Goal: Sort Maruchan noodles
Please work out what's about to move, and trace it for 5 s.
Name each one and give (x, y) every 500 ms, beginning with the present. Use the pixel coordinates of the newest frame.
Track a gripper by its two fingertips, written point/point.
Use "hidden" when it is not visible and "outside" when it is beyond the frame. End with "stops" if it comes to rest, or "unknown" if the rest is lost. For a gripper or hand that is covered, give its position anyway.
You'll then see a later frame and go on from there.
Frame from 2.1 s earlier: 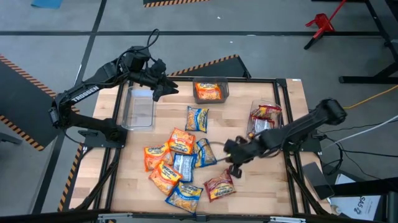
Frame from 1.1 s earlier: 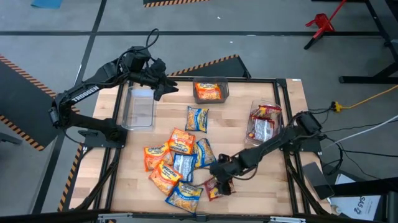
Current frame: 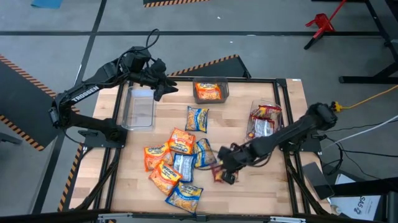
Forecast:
red noodle packet: (225, 172) (250, 136) (260, 123) (260, 125) (260, 128) stops
orange noodle packet: (182, 141) (182, 141) (182, 141) (182, 141) (182, 141) (182, 141) (182, 141) (182, 141) (182, 141) (181, 139) (184, 128)
robot's left gripper: (177, 85)/(178, 90) (177, 85)/(178, 90) (177, 84)/(178, 89) (177, 84)/(178, 89) (177, 83)/(178, 88) (177, 87)/(178, 92) (176, 95)/(175, 99) stops
robot's right gripper: (222, 167)/(222, 167) (252, 127)/(252, 127) (266, 121)/(266, 121) (267, 124)/(272, 125) (257, 122)/(263, 122) (258, 120)/(263, 120) (215, 122)/(218, 116) (189, 139)/(193, 128) (188, 143)/(194, 134) (191, 139)/(191, 139) (184, 124)/(184, 124)

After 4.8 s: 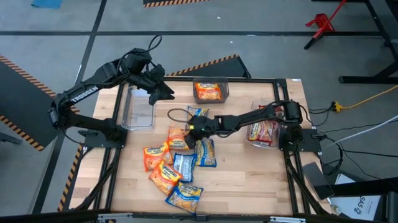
orange noodle packet: (180, 138) (190, 112) (200, 94) (206, 89) (204, 90) (201, 90) stops
dark plastic container: (211, 90) (211, 90) (211, 90) (211, 90) (210, 90) (206, 91) (205, 91) (205, 91) (205, 91) (201, 92) (201, 92)
robot's left gripper: (174, 94)/(174, 98) (174, 94)/(174, 98) (173, 89)/(175, 94) (172, 87)/(175, 92) (173, 86)/(175, 91) stops
robot's right gripper: (184, 135)/(184, 135) (191, 103)/(191, 103) (205, 78)/(205, 78) (214, 85)/(214, 85) (212, 86)/(212, 86) (206, 87)/(206, 87) (202, 90)/(207, 87) (207, 85)/(212, 78) (207, 96)/(208, 88) (192, 94)/(195, 86) (213, 85)/(219, 78)

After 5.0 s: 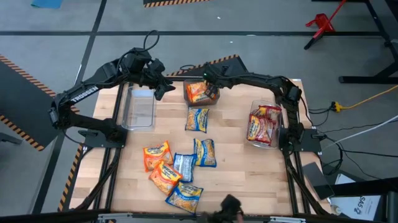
orange noodle packet: (198, 92) (198, 92) (202, 92) (205, 92) stops
dark plastic container: (201, 92) (201, 92) (207, 91) (209, 91) (211, 91) (209, 91) (204, 92) stops
robot's left gripper: (173, 84)/(175, 88) (173, 84)/(175, 88) (173, 84)/(175, 88) (172, 83)/(175, 88) (172, 83)/(175, 87) (172, 83)/(175, 87) (172, 83)/(175, 88) (187, 89)/(190, 90) (192, 91)/(197, 93) (193, 92)/(197, 96) (195, 95)/(199, 100)
robot's right gripper: (213, 85)/(219, 78) (210, 92)/(215, 85) (219, 96)/(223, 89) (221, 88)/(226, 82) (210, 90)/(215, 84) (197, 96)/(201, 90) (208, 94)/(212, 87) (218, 85)/(223, 78) (227, 74)/(234, 67) (230, 78)/(235, 71) (230, 78)/(235, 71)

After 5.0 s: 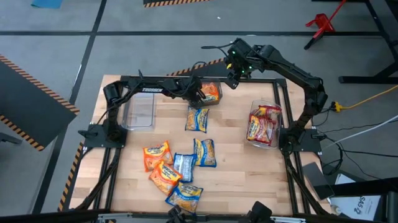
dark plastic container: (204, 92) (204, 92) (203, 92) (203, 92) (203, 92) (203, 92) (208, 91) (212, 91) stops
robot's left gripper: (195, 95)/(199, 100) (199, 96)/(199, 97) (194, 94)/(194, 94) (191, 95)/(193, 99) (188, 88)/(192, 93) (183, 79)/(188, 83) (181, 91)/(186, 94) (183, 92)/(187, 95) (163, 122)/(163, 127) (154, 148)/(154, 156) (171, 161)/(169, 168)
robot's right gripper: (230, 78)/(235, 71) (230, 78)/(235, 70) (230, 78)/(235, 70) (225, 82)/(230, 74) (222, 81)/(228, 76) (219, 84)/(225, 80) (224, 83)/(230, 78) (231, 78)/(238, 74) (216, 94)/(220, 89) (217, 121)/(219, 114) (223, 128)/(224, 120)

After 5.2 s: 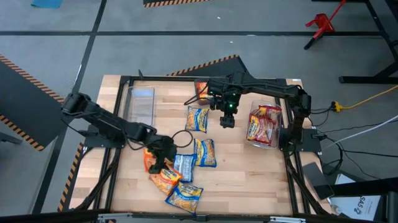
orange noodle packet: (165, 177) (165, 178) (165, 180) (168, 173) (177, 140) (189, 108) (190, 107) (190, 108) (190, 107) (189, 105) (188, 104)
robot's left gripper: (173, 163)/(170, 170) (172, 167)/(168, 177) (170, 171)/(167, 177) (172, 170)/(171, 171) (177, 139)/(177, 140) (184, 101)/(184, 102) (186, 103)/(186, 104) stops
robot's right gripper: (224, 128)/(225, 121) (226, 128)/(227, 121) (229, 129)/(229, 121) (228, 127)/(228, 119) (218, 105)/(219, 96) (204, 95)/(206, 88) (194, 109)/(195, 102) (199, 101)/(200, 93) (196, 107)/(196, 96) (193, 110)/(194, 99) (192, 108)/(192, 103)

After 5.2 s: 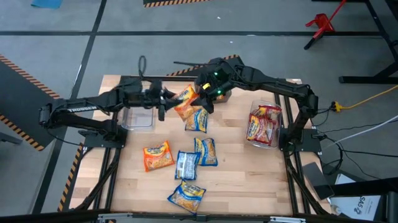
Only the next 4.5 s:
orange noodle packet: (187, 103) (205, 76) (215, 64) (211, 76) (208, 84) (208, 86) (209, 87) stops
robot's left gripper: (182, 97)/(183, 101) (161, 76)/(164, 82) (158, 78)/(162, 83) (158, 78)/(162, 83) (159, 78)/(162, 83) (159, 79)/(162, 84) (160, 84)/(163, 89) (162, 90)/(164, 95) (165, 110)/(167, 115) (157, 136)/(159, 141)
robot's right gripper: (191, 104)/(191, 102) (201, 75)/(201, 74) (224, 71)/(225, 70) (211, 84)/(212, 84) (209, 87)/(210, 87) (209, 88)/(213, 87) (215, 79)/(219, 77) (211, 88)/(215, 86) (206, 85)/(210, 83) (208, 78)/(211, 76)

